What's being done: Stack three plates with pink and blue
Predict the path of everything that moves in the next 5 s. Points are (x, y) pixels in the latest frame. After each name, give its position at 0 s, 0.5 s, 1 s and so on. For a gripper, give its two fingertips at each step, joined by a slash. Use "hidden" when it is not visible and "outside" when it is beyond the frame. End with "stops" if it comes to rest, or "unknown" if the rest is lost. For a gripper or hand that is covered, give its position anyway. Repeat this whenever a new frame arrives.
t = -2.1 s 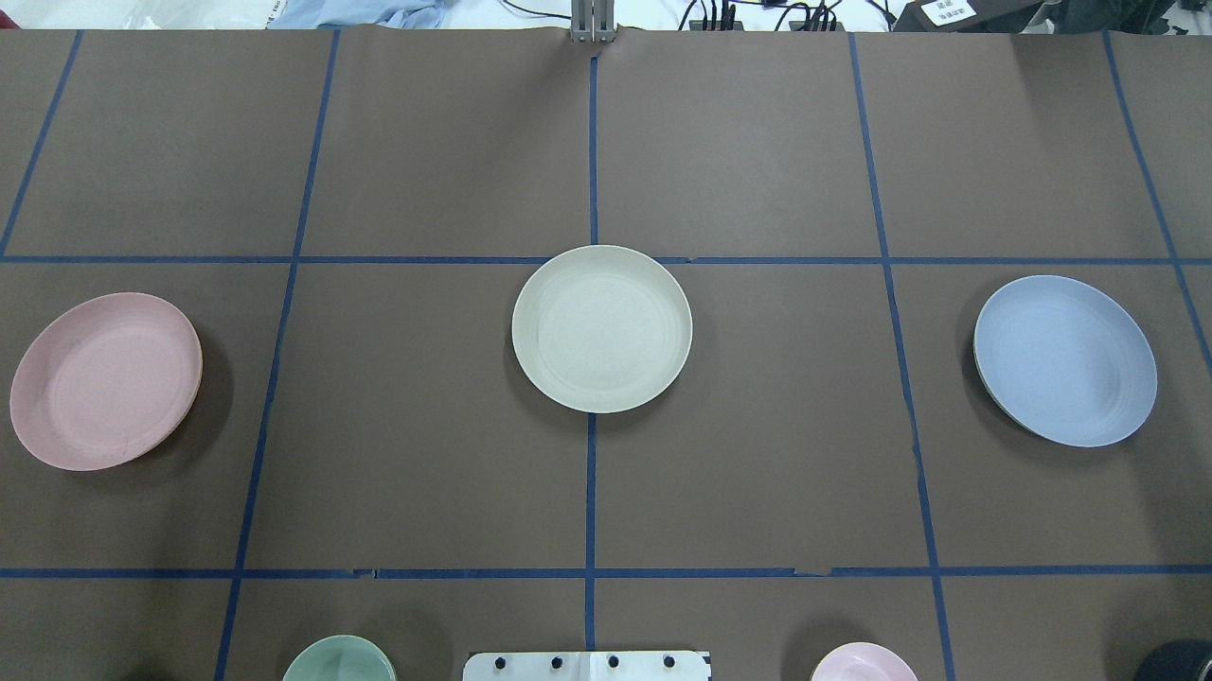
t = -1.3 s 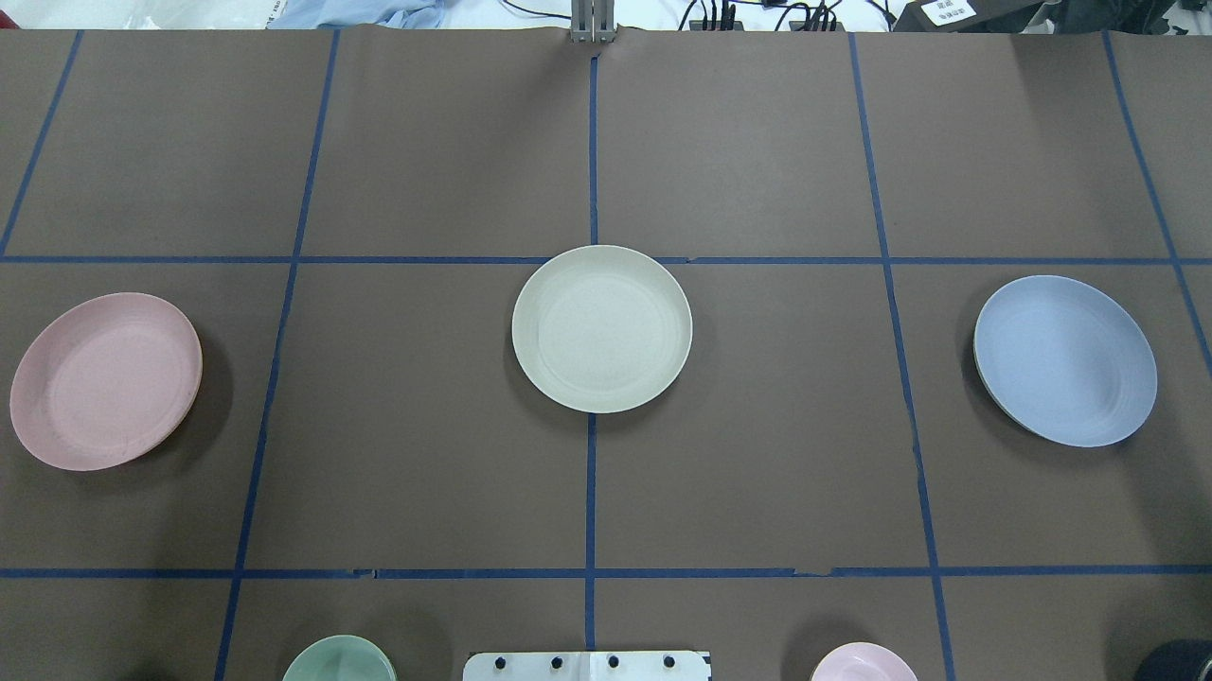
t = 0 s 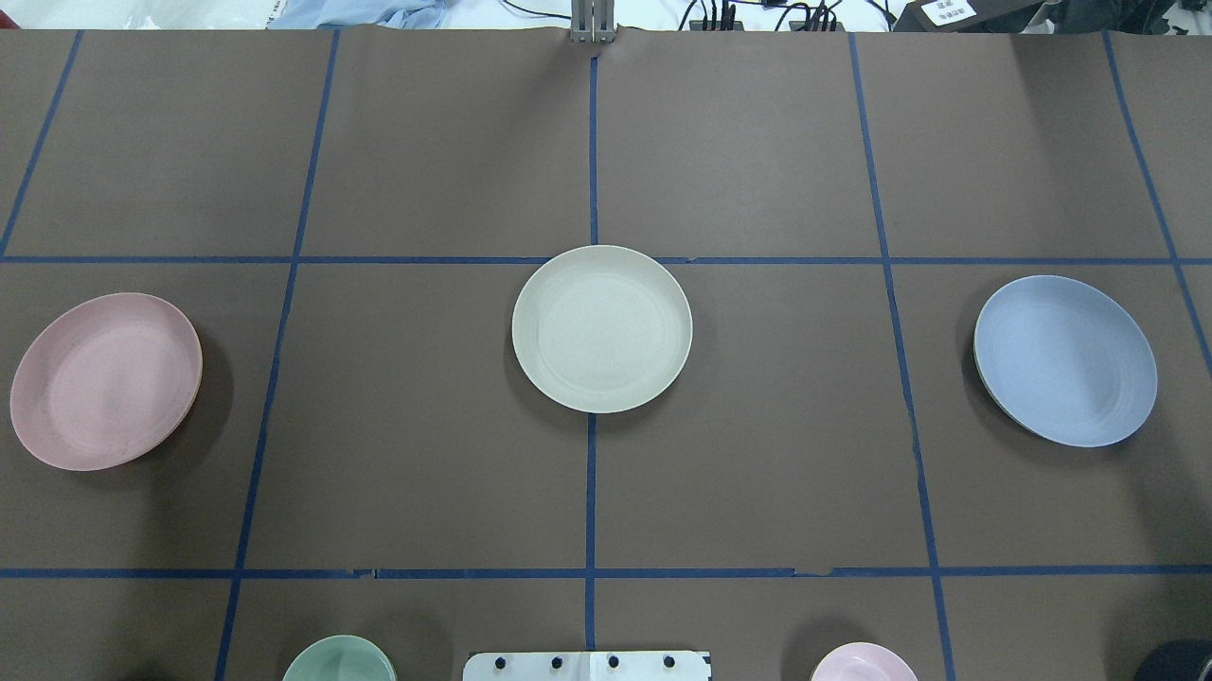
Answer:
pink plate: (106, 380) (106, 380) (106, 380) (109, 381) (127, 390) (157, 347) (225, 291) (450, 280) (574, 303) (605, 331) (609, 333)
robot's left gripper: outside outside outside/(55, 352) (34, 354)/(69, 364) (62, 360)/(64, 361) (61, 333)/(63, 334) (132, 258)/(134, 259) (382, 264)/(384, 264) (497, 298)/(499, 297) (520, 322)/(524, 321) (500, 321)/(539, 317)

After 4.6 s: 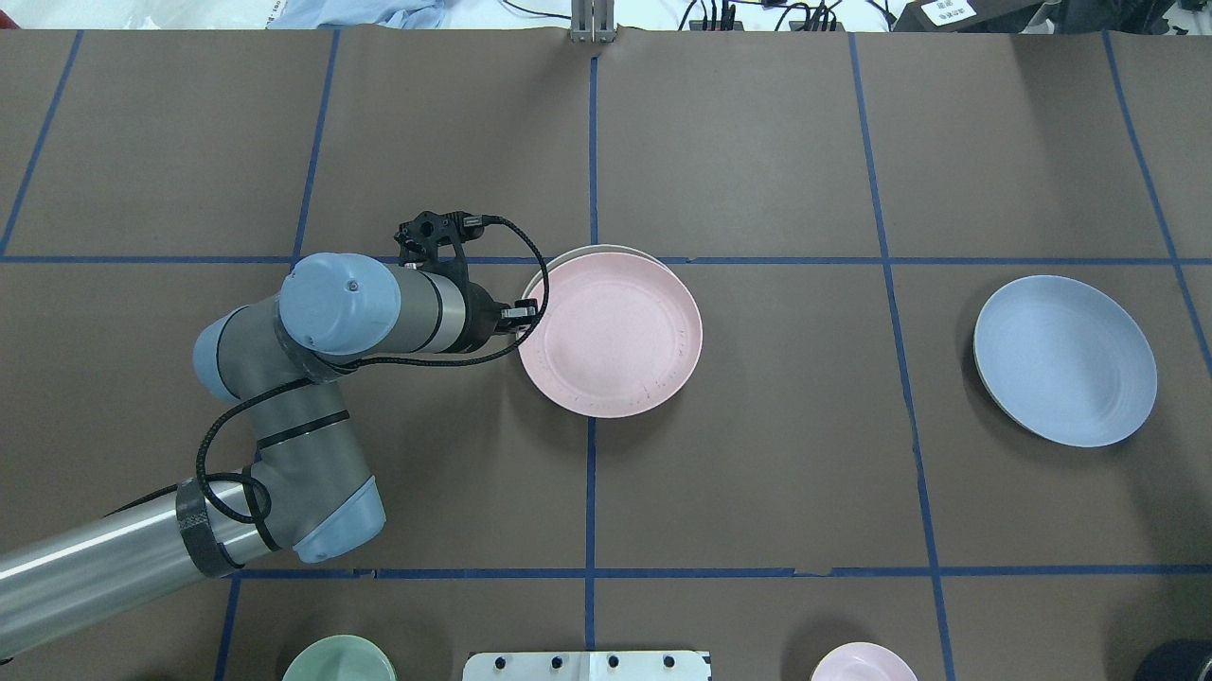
blue plate: (1066, 361) (1066, 361) (1066, 361) (1066, 361) (1066, 361) (1066, 361) (1064, 365) (1016, 367) (865, 288) (712, 256) (615, 296)
robot's left gripper: (519, 323)/(526, 322) (496, 318)/(539, 315) (391, 269)/(458, 285) (228, 200)/(293, 238) (177, 185)/(242, 227) stops
robot's right gripper: outside outside outside (1163, 341)/outside (1141, 372)/(1188, 375) (1135, 385)/(1171, 386) (1140, 388)/(1154, 388) (1109, 361)/(1112, 361) (988, 267)/(991, 268) (778, 267)/(781, 268) (707, 308)/(710, 309)

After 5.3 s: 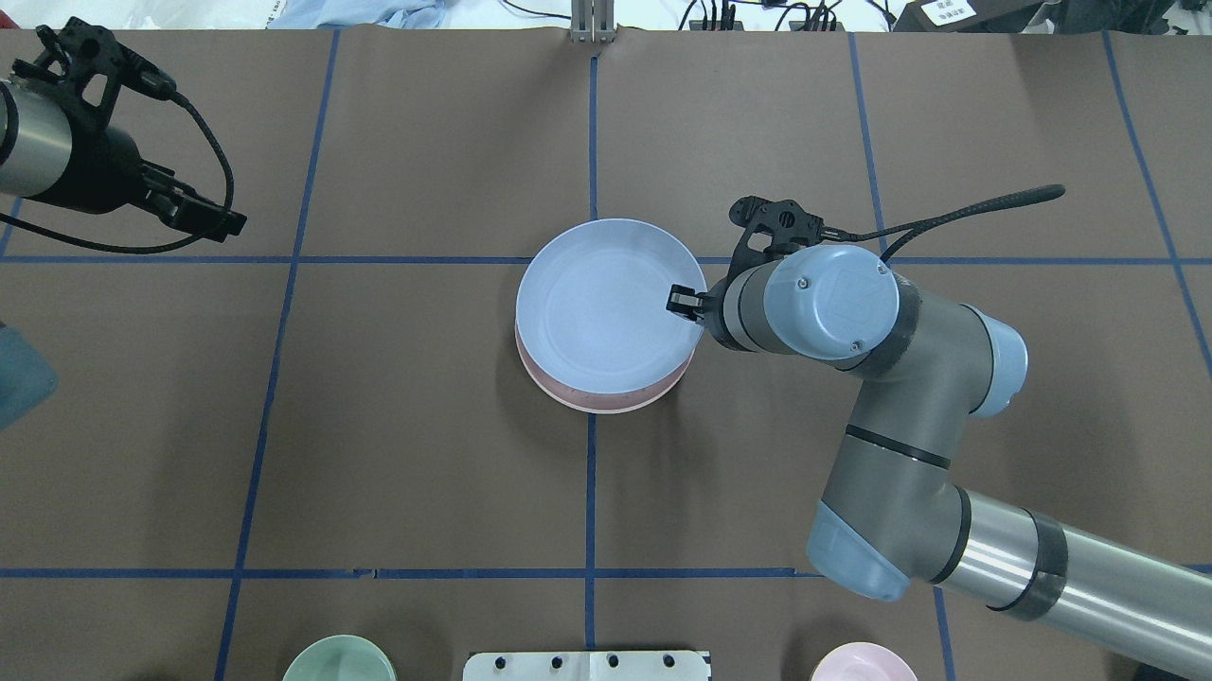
robot's left gripper: (175, 184)/(240, 225) (175, 184)/(240, 225) (170, 188)/(235, 229) (110, 198)/(180, 236) outside/(19, 211) outside outside outside outside outside outside
robot's right gripper: (701, 317)/(704, 318) (684, 327)/(708, 333) (689, 285)/(756, 301) (800, 203)/(877, 209) (1008, 153)/(1089, 140) outside outside outside stops

